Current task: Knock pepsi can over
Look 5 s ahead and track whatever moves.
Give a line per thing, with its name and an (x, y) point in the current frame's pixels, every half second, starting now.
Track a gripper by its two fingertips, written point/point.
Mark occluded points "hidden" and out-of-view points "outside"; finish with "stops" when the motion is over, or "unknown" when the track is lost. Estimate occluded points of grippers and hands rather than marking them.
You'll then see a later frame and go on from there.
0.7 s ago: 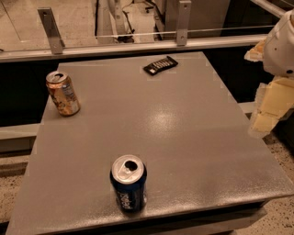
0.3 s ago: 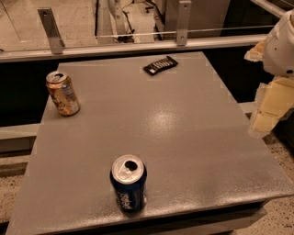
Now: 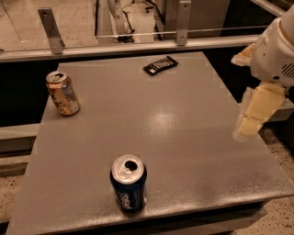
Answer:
blue Pepsi can: (129, 185) (129, 185) (129, 185) (129, 184) (128, 184) (128, 169) (144, 143) (162, 121) (181, 110) (188, 115) (183, 118)
robot gripper with yellow fingers: (239, 138)/(232, 61) (194, 158)/(192, 78) (159, 185)/(156, 101) (136, 209)/(130, 122) (125, 219)/(119, 139) (119, 189)/(123, 143) (135, 159)/(142, 118) (154, 135)/(160, 96) (173, 123)/(175, 88) (181, 129)/(181, 93) (176, 133)/(178, 97)

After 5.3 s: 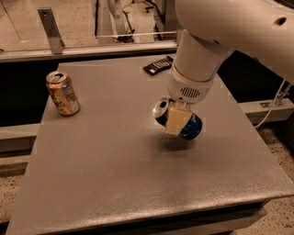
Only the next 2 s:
blue Pepsi can: (178, 119) (158, 120) (123, 129) stops
robot gripper with yellow fingers: (170, 134)/(174, 98) (161, 136)/(165, 92) (153, 146)/(160, 77) (165, 145)/(168, 74) (191, 141)/(197, 67)

